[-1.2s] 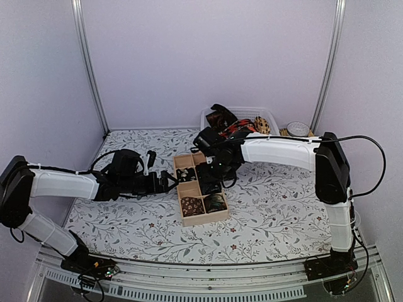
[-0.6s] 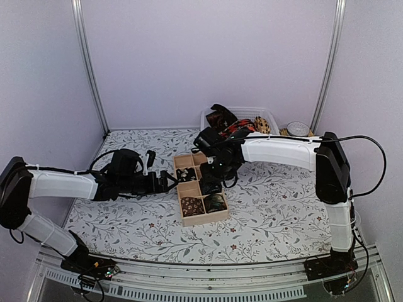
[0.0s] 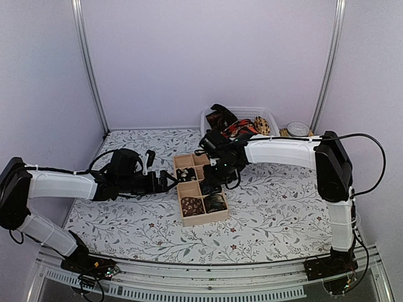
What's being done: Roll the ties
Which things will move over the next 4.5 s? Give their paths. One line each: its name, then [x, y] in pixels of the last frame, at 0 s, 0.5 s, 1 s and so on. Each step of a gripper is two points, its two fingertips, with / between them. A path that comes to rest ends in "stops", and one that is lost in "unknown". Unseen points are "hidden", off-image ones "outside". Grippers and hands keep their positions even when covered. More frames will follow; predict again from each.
robot's left gripper: [159, 186]/[177, 182] [159, 186]/[177, 182] [159, 184]/[177, 180] [159, 184]/[177, 180] [159, 185]/[177, 181] [153, 179]/[173, 176] [129, 148]/[150, 146] [106, 154]/[129, 156] [97, 156]/[118, 157] [95, 161]/[117, 164]
robot's right gripper: [207, 184]/[216, 183] [202, 181]/[219, 178] [213, 180]/[218, 178] [210, 182]/[214, 182] [208, 183]/[214, 182] [200, 160]/[222, 157] [276, 138]/[298, 142] [294, 156]/[315, 157] [300, 167]/[321, 166] [306, 154]/[327, 156]

